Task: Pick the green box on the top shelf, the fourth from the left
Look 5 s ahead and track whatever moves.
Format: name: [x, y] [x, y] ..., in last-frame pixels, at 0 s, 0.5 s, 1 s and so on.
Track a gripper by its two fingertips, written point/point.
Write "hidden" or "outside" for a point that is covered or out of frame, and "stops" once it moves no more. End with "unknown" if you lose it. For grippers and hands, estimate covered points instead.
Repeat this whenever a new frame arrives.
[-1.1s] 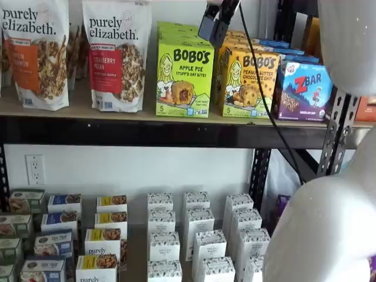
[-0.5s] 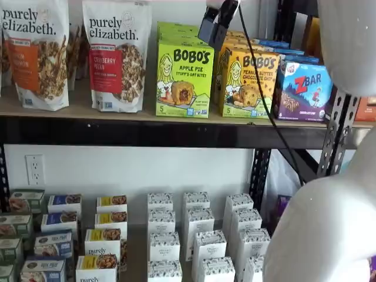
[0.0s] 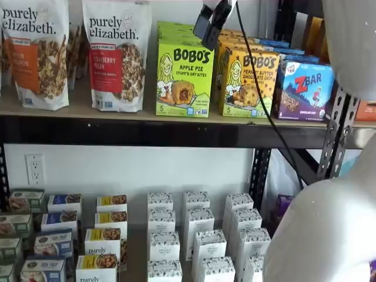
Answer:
white gripper with black fingers: [208, 48]/[198, 36] [201, 49]/[194, 33] [201, 51]/[194, 37] [201, 54]/[193, 40] [201, 59]/[194, 45] [200, 66]/[194, 49] [198, 70]/[193, 53] [197, 72]/[193, 55] [197, 73]/[194, 56] [195, 71]/[193, 60] [195, 71]/[193, 61]

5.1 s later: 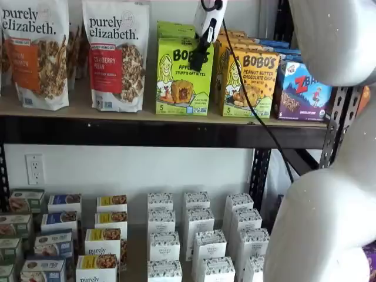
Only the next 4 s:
green Bobo's apple pie box: [184, 76] [186, 75] [192, 71] [201, 74] [213, 81] [222, 91] [230, 100] [234, 109] [237, 113]
white gripper with black fingers: [195, 70]/[193, 61] [197, 68]/[195, 59] [204, 63]/[201, 55] [213, 65]/[210, 56] [225, 72]/[221, 63] [235, 82]/[231, 72] [242, 92]/[238, 81] [247, 100]/[243, 89] [250, 105]/[246, 94]

